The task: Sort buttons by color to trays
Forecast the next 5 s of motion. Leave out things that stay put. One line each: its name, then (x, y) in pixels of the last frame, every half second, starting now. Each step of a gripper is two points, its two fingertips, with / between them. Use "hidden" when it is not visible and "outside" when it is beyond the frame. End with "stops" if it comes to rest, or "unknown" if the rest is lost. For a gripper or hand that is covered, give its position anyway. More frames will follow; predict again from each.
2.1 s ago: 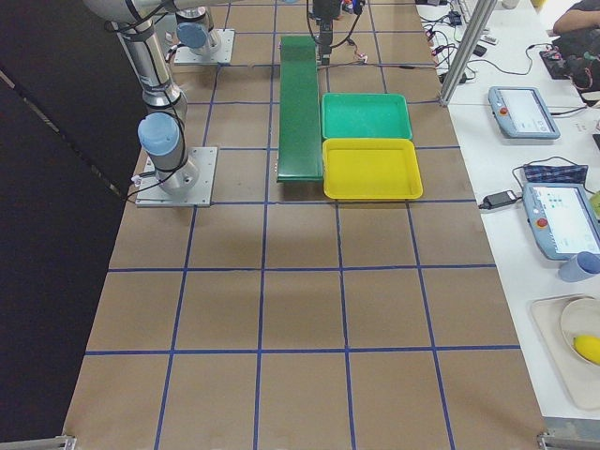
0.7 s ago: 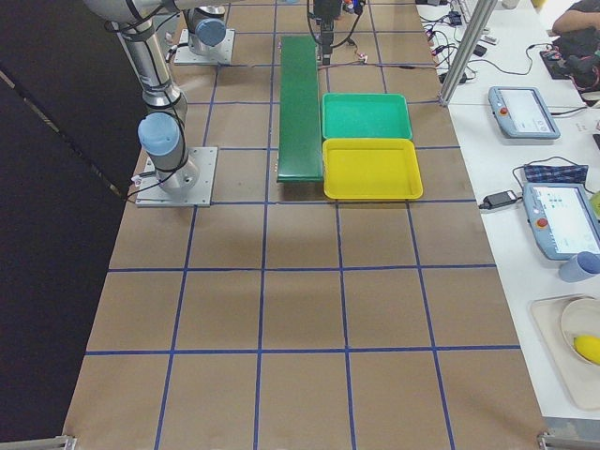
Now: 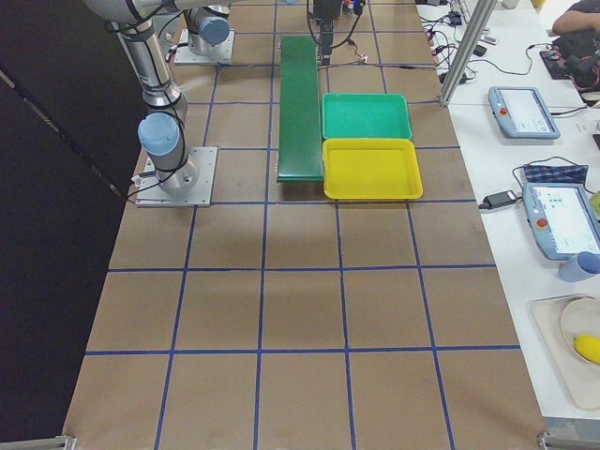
orange cylinder: hidden hidden hidden hidden hidden (312, 23) (309, 29) (302, 39) (295, 48) (297, 50) (298, 52)
robot's left gripper: (336, 0)/(333, 8) (335, 8)/(331, 16) (334, 11)/(330, 19) (335, 11)/(332, 16) (334, 7)/(328, 10) (317, 22)/(308, 23) (307, 38)/(297, 39) (307, 41)/(293, 44) (315, 27)/(297, 32) (318, 8)/(306, 14) (322, 0)/(315, 10)

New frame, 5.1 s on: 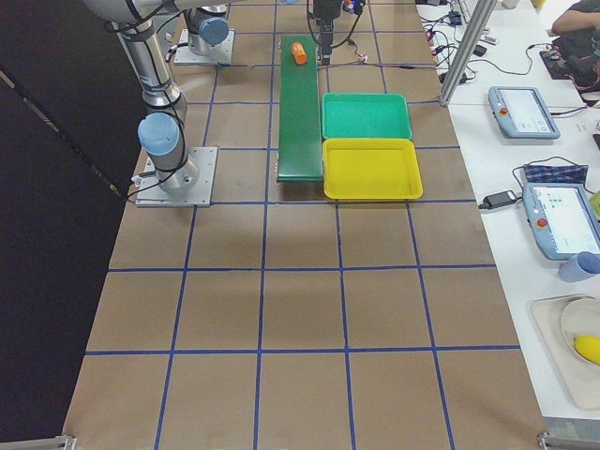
orange cylinder: (298, 53) (299, 55) (299, 58) (299, 60) (299, 62) (299, 66) (299, 69) (299, 72) (299, 75) (299, 77) (299, 80)
green push button: hidden hidden hidden hidden hidden hidden (305, 37) (305, 41) (305, 46) (305, 48) (305, 51)
robot's left gripper: (321, 1)/(316, 10) (322, 7)/(318, 17) (323, 12)/(319, 21) (321, 16)/(318, 24) (321, 16)/(318, 23) (317, 13)/(317, 21) (306, 25)/(308, 34) (300, 38)/(302, 48) (306, 33)/(308, 44) (314, 20)/(316, 30) (319, 12)/(316, 21)

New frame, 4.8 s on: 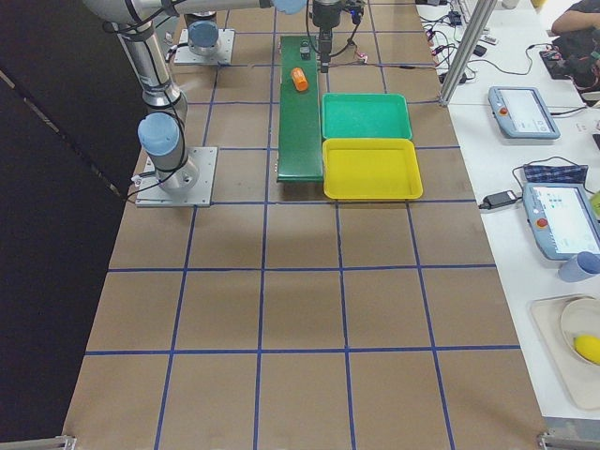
orange cylinder: (299, 79) (299, 82) (299, 86) (299, 89) (299, 92) (300, 95) (300, 97) (300, 100) (300, 103) (300, 107) (300, 110)
green push button: (305, 50) (305, 53) (305, 56) (305, 59) (305, 62) (305, 64) (305, 67) (306, 69) (306, 72) (306, 75) (306, 77)

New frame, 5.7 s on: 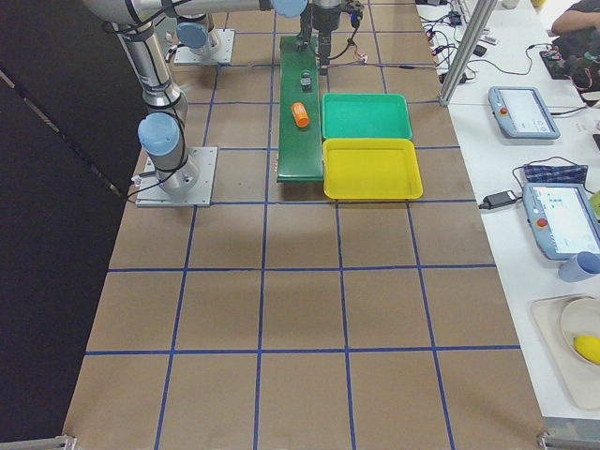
orange cylinder: (300, 114) (300, 117) (301, 121) (301, 124) (302, 127) (301, 131) (301, 134) (301, 137) (302, 141) (302, 144) (302, 147)
green push button: (306, 82) (306, 84) (306, 87) (306, 90) (307, 92) (307, 95) (307, 99) (307, 102) (307, 105) (307, 108) (307, 111)
green push button: (303, 42) (303, 46) (304, 49) (305, 52) (305, 55) (305, 57) (305, 60) (305, 62) (305, 65) (305, 68) (305, 70)
robot's left gripper: (301, 40)/(303, 49) (307, 28)/(310, 39) (314, 3)/(319, 13) outside/(319, 1) outside/(322, 1) (322, 1)/(321, 8) (322, 5)/(321, 7) (322, 0)/(321, 3) (314, 16)/(314, 19) (308, 29)/(308, 33) (304, 41)/(304, 45)
robot's right gripper: (323, 59)/(323, 74) (323, 59)/(323, 74) (323, 59)/(323, 74) (323, 59)/(323, 74) (323, 59)/(323, 75) (323, 58)/(323, 73) (318, 65)/(318, 82) (311, 85)/(311, 101) (307, 79)/(306, 98) (304, 70)/(305, 90) (293, 73)/(303, 93)

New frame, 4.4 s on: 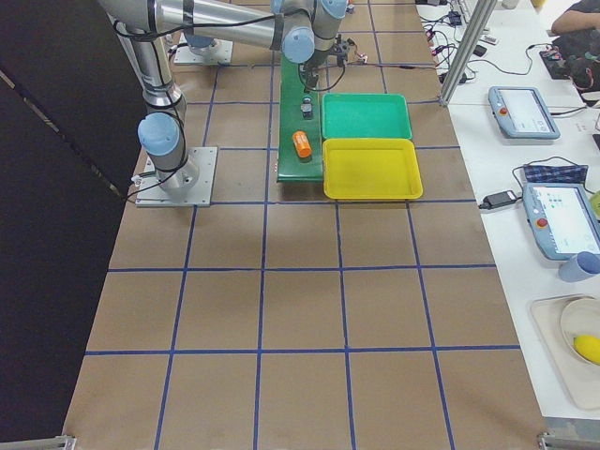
orange cylinder: (302, 143) (302, 146) (302, 150) (302, 153) (302, 158) (302, 163) (304, 173) (308, 189) (312, 204) (316, 213) (317, 216)
green push button: (307, 108) (307, 110) (307, 113) (307, 117) (307, 121) (307, 125) (308, 129) (308, 130) (310, 132) (326, 123) (344, 115)
green push button: (305, 67) (305, 70) (305, 72) hidden hidden hidden hidden hidden hidden (306, 98) (306, 99)
robot's left gripper: (310, 26)/(310, 29) (304, 40)/(304, 43) (305, 37)/(305, 44) (320, 15)/(322, 24) outside/(338, 3) outside outside outside outside/(339, 2) outside/(340, 3) outside
robot's right gripper: (305, 72)/(306, 92) (296, 71)/(303, 91) (289, 82)/(305, 99) (290, 101)/(311, 112) (298, 119)/(321, 126) (294, 127)/(318, 131) (294, 131)/(319, 132) (297, 133)/(318, 134) (303, 134)/(316, 134) (322, 126)/(333, 126) (345, 114)/(355, 112)

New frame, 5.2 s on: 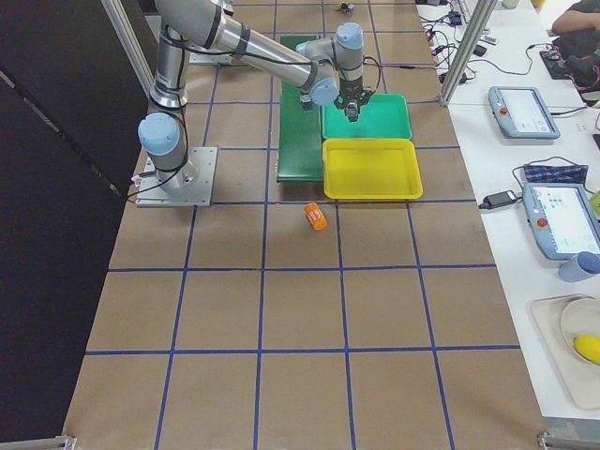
green push button: (306, 100) (306, 104) (307, 107) (307, 111) (307, 114) (307, 115) (307, 116) (317, 120) (328, 124) (339, 127) (339, 127)
orange cylinder: hidden hidden (310, 18) (305, 26) (297, 38) hidden hidden hidden hidden (299, 53) hidden
robot's left gripper: outside outside (318, 11)/(308, 11) (309, 37)/(298, 38) (300, 45)/(289, 46) (307, 41)/(286, 43) (319, 14)/(301, 20) outside outside outside/(339, 4) (344, 5)/(340, 12)
robot's right gripper: (346, 114)/(357, 113) (335, 115)/(359, 111) (310, 125)/(334, 122) (298, 132)/(322, 130) (296, 130)/(320, 128) (294, 123)/(317, 120) (294, 121)/(315, 118) (311, 116)/(321, 114) (338, 117)/(348, 116) (335, 122)/(355, 119) (328, 115)/(352, 115)

